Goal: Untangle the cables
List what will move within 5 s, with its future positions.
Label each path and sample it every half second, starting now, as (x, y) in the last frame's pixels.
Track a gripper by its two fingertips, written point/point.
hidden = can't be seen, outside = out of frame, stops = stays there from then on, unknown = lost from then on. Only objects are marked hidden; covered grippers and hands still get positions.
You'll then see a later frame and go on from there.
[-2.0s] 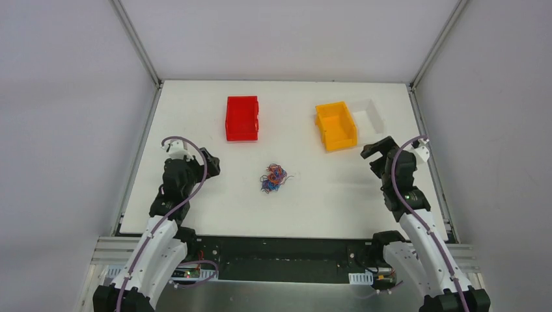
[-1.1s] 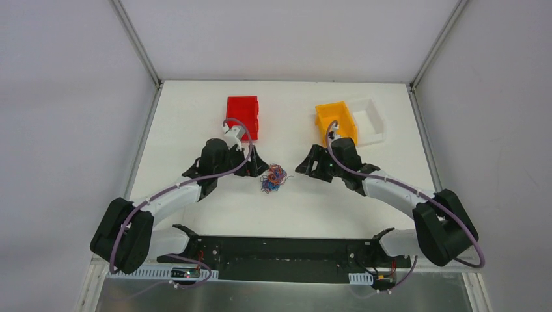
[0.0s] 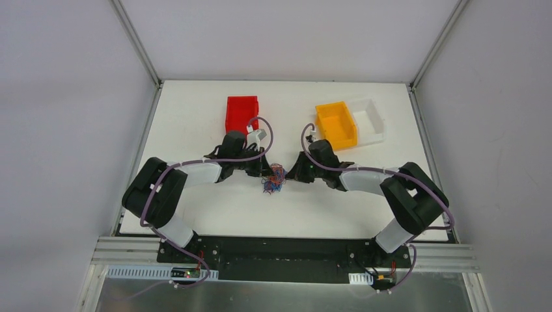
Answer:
tangle of red, blue and dark cables: (273, 178) (277, 176) (273, 170) (258, 168) (258, 169) (259, 169) (259, 169) (259, 169) (259, 170) (254, 170) (247, 171)
blue cable: (276, 179) (282, 177) (300, 167) (321, 170) (281, 165) (272, 161) (271, 162) (271, 163) (272, 166) (306, 168) (348, 171)
robot's left gripper: (275, 173)/(275, 173) (271, 169)/(271, 169) (259, 165)/(260, 165) (233, 161)/(233, 161) (242, 162)/(242, 162) (245, 162)/(245, 162) (245, 162)/(245, 162) (245, 162)/(245, 162) (245, 162)/(245, 162) (245, 165)/(245, 165) (217, 162)/(217, 162)
robot's right gripper: (286, 176)/(286, 176) (306, 169)/(306, 169) (345, 158)/(345, 158) (387, 169)/(387, 169) (354, 161)/(366, 170) (287, 170)/(303, 167) (271, 174)/(283, 168) (271, 176)/(280, 171) (273, 172)/(273, 172) (297, 171)/(297, 171) (355, 163)/(355, 163)

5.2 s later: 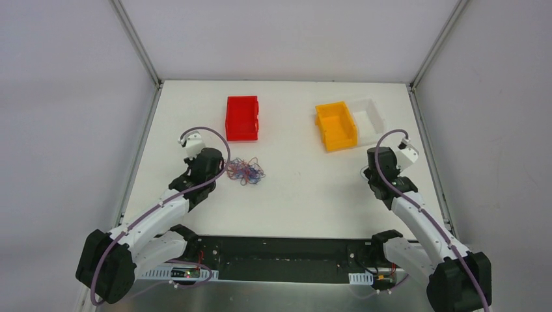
blue cable: (368, 172) (342, 165) (335, 121) (340, 106) (347, 97) (363, 88) (365, 93) (362, 100) (362, 106) (362, 113) (363, 119)
robot's left gripper: (205, 161)/(205, 161) (223, 161)/(224, 161) (233, 160)/(233, 160) stops
robot's right gripper: (375, 169)/(375, 169) (350, 165)/(350, 165) (346, 115)/(346, 115) (355, 83)/(355, 83) (355, 86)/(355, 86) (380, 74)/(380, 74) (378, 84)/(378, 84) (367, 98)/(367, 98) (366, 98)/(366, 98) (373, 110)/(373, 110) (365, 122)/(367, 124)

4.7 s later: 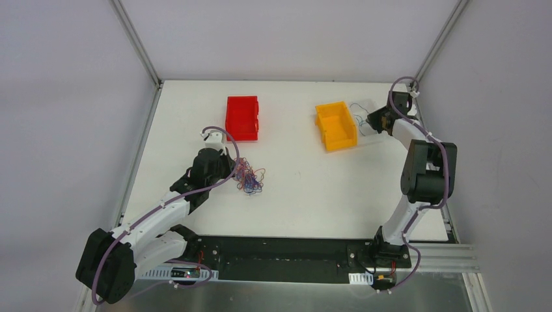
tangle of red, blue and dark cables: (248, 177) (248, 177) (251, 179) (254, 184) (259, 192) (266, 194) (270, 195) (273, 193) (276, 181) (278, 180) (283, 179)
robot's left gripper: (234, 161)/(234, 161) (234, 161)/(234, 161) (243, 162)/(243, 162) (249, 169)/(249, 170) (269, 171)/(269, 171) (274, 162)/(283, 166) (252, 174)/(273, 179) (264, 204)/(265, 204) (270, 189)/(271, 190) (273, 188)/(274, 188) (281, 187)/(282, 187)
robot's right gripper: (368, 120)/(368, 120) (363, 111)/(370, 119) (332, 119)/(349, 130) (302, 155)/(321, 159) (288, 170)/(304, 170) (296, 171)/(312, 171) (297, 170)/(313, 170) (295, 171)/(310, 171) (289, 179)/(300, 179) (284, 177)/(294, 176) (282, 180)/(289, 178)

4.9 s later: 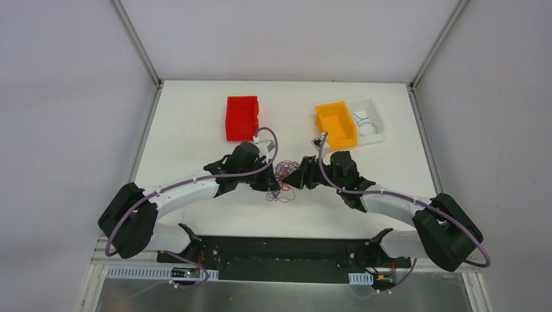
tangle of red, blue and dark cables: (283, 179) (284, 179) (285, 179) (285, 179) (285, 180) (285, 180) (285, 180) (285, 180) (288, 172) (296, 163) (284, 168)
robot's left gripper: (279, 188)/(280, 188) (280, 186)/(290, 187) (263, 179)/(278, 181) (258, 178)/(278, 182) (264, 172)/(279, 175) (263, 165)/(278, 167) (268, 165)/(281, 170) (274, 168)/(282, 171) (256, 160)/(256, 160) (221, 163)/(222, 163) (211, 159)/(212, 159)
robot's right gripper: (282, 180)/(289, 178) (286, 179)/(286, 179) (287, 178)/(287, 178) (289, 179)/(289, 179) (289, 179)/(289, 179) (289, 179)/(289, 179) (288, 179)/(288, 179) (288, 180)/(288, 180) (299, 174)/(299, 174) (333, 166)/(333, 166) (337, 160)/(355, 171)

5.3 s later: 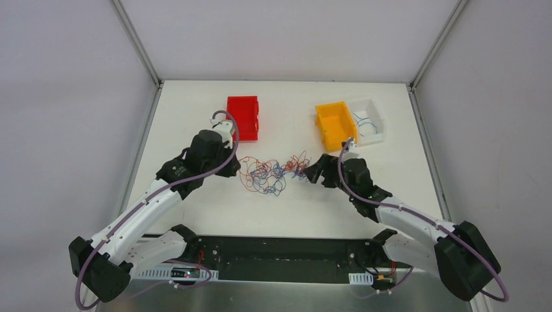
tangle of red, blue and dark cables: (273, 173) (280, 172) (287, 171) (285, 161) (282, 155) (280, 165) (278, 174) (276, 181) stops
robot's left gripper: (240, 165)/(241, 165) (271, 170)/(271, 171) (274, 154)/(275, 154) (276, 145)/(276, 146) (196, 122)/(197, 122) (183, 127)/(183, 127) (204, 143)/(206, 143) (230, 157)/(252, 162) (241, 161)/(260, 167) stops
robot's right gripper: (304, 169)/(321, 172) (289, 177)/(302, 173) (284, 183)/(296, 178) (285, 180)/(287, 179) (325, 161)/(325, 161) (352, 161)/(352, 161) (334, 162)/(335, 162) (309, 154)/(317, 154) (303, 177)/(313, 176) (305, 173)/(314, 172) (308, 174)/(308, 174)

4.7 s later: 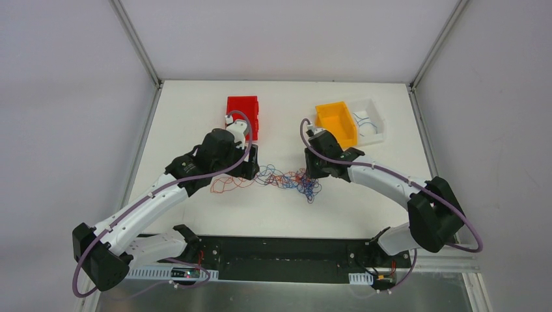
tangle of red, blue and dark cables: (276, 181) (278, 180) (280, 179) (282, 179) (282, 179) (281, 178) (280, 178) (277, 171) (275, 174) (286, 179) (297, 182)
robot's left gripper: (240, 161)/(259, 168) (242, 162)/(260, 169) (262, 151)/(278, 164) (272, 144)/(285, 156) (284, 147)/(284, 147) (276, 138)/(276, 138) (273, 136)/(273, 136) (224, 125)/(225, 125) (210, 133)/(210, 132) (231, 160)/(233, 160) (252, 165)/(268, 174)
robot's right gripper: (307, 174)/(311, 173) (305, 168)/(305, 168) (292, 153)/(292, 153) (289, 148)/(289, 148) (286, 151)/(292, 149) (290, 176)/(305, 170) (289, 163)/(290, 163) (329, 162)/(329, 162) (362, 152)/(362, 152) (350, 128)/(350, 128) (325, 126)/(325, 126)

